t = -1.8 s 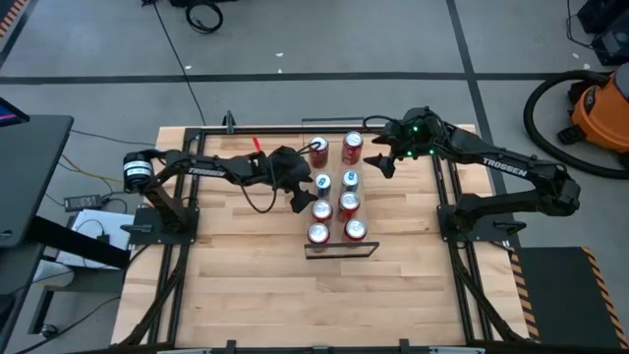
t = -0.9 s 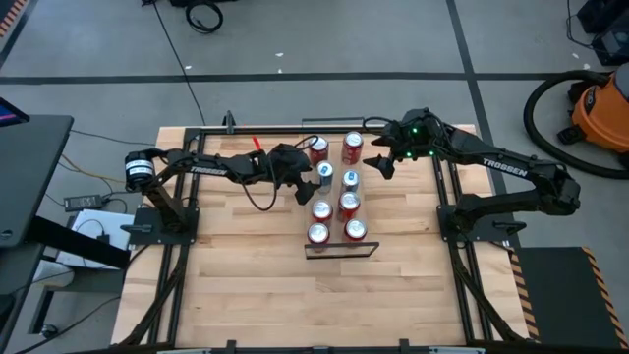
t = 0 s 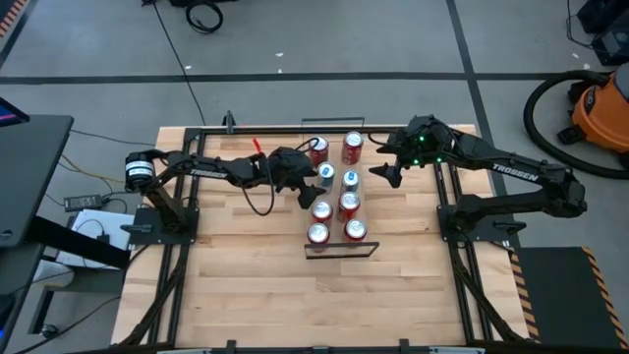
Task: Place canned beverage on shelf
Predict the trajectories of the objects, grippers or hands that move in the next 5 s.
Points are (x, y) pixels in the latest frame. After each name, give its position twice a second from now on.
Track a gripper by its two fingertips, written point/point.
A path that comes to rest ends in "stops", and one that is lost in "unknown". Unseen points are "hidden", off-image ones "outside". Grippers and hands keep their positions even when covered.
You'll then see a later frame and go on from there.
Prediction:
robot's right gripper: (369, 170)/(376, 152) (371, 179)/(375, 160) (367, 193)/(371, 173) (360, 194)/(365, 175) (351, 199)/(357, 180) (352, 192)/(359, 174) (355, 190)/(362, 172) (357, 189)/(365, 171) stops

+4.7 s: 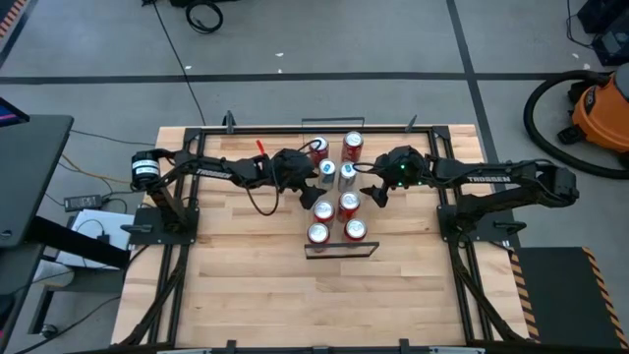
robot's left gripper: (318, 176)/(326, 191) (318, 170)/(326, 187) (321, 169)/(328, 186) (324, 167)/(332, 183) (325, 169)/(331, 182) (324, 171)/(330, 182) (320, 172)/(325, 184) (315, 176)/(321, 191) (310, 173)/(317, 190) (304, 191)/(309, 208) (306, 205)/(312, 224)
robot's right gripper: (359, 190)/(367, 173) (360, 188)/(368, 171) (360, 188)/(367, 171) (359, 188)/(367, 170) (359, 187)/(367, 170) (359, 187)/(367, 170) (359, 188)/(367, 170) (359, 188)/(367, 171) (356, 187)/(361, 167) (361, 198)/(364, 179) (366, 215)/(367, 194)

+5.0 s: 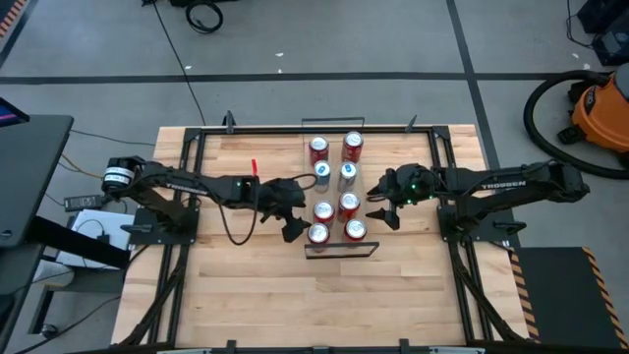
red soda can: (323, 214) (324, 213) (325, 211) (325, 208) (326, 207) stops
robot's left gripper: (306, 205)/(312, 224) (312, 204)/(319, 222) (313, 203)/(320, 220) (316, 197)/(324, 214) (318, 196)/(325, 214) (319, 195)/(326, 214) (321, 191)/(328, 210) stops

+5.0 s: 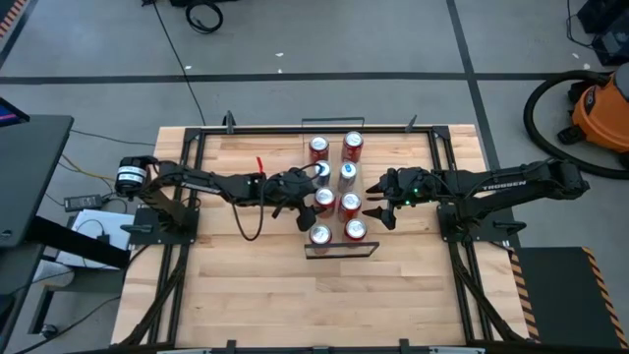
robot's left gripper: (320, 192)/(326, 209) (318, 194)/(323, 211) (315, 194)/(322, 214) (308, 191)/(315, 212) (307, 190)/(314, 210) (307, 190)/(314, 210) (308, 199)/(313, 219) (305, 219)/(307, 239) (309, 225)/(310, 247) stops
robot's right gripper: (362, 212)/(366, 192) (362, 213)/(366, 192) (362, 214)/(364, 194) (357, 214)/(359, 192) (350, 215)/(352, 192) (349, 210)/(351, 192) (350, 214)/(351, 194) (355, 214)/(356, 192) (364, 212)/(366, 191) stops

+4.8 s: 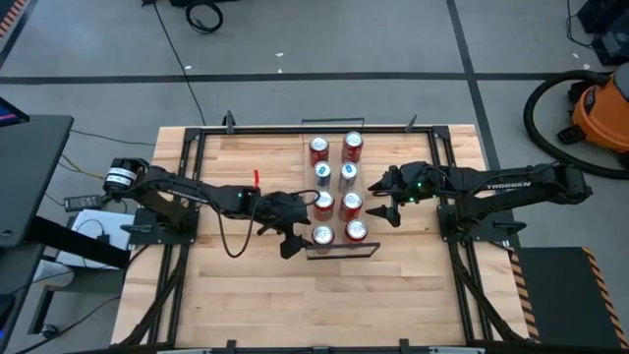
robot's left gripper: (311, 225)/(313, 246) (314, 223)/(316, 244) (313, 218)/(317, 240) (309, 215)/(313, 236) (296, 186)/(304, 199) (290, 177)/(294, 183) (279, 170)/(280, 173) (267, 185)/(267, 187) (267, 199)/(267, 200) (264, 207)/(264, 207) (263, 212)/(263, 212)
robot's right gripper: (366, 212)/(368, 190) (365, 212)/(368, 190) (365, 211)/(368, 190) (369, 210)/(372, 189) (378, 191)/(383, 173) (405, 175)/(406, 159) (418, 172)/(416, 161) (405, 164)/(402, 162) stops

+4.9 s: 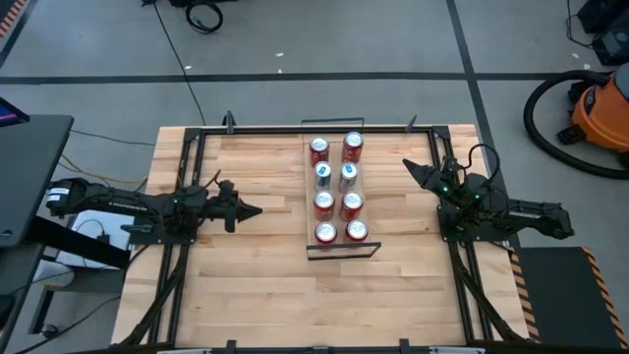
robot's left gripper: (263, 212)/(263, 212) (261, 219)/(261, 219) (253, 217)/(253, 217) (251, 206)/(251, 206) stops
robot's right gripper: (404, 160)/(403, 159) (404, 160)/(403, 160) (404, 160)/(403, 160) (404, 160)/(403, 160) (395, 172)/(403, 161) (391, 175)/(400, 164) stops

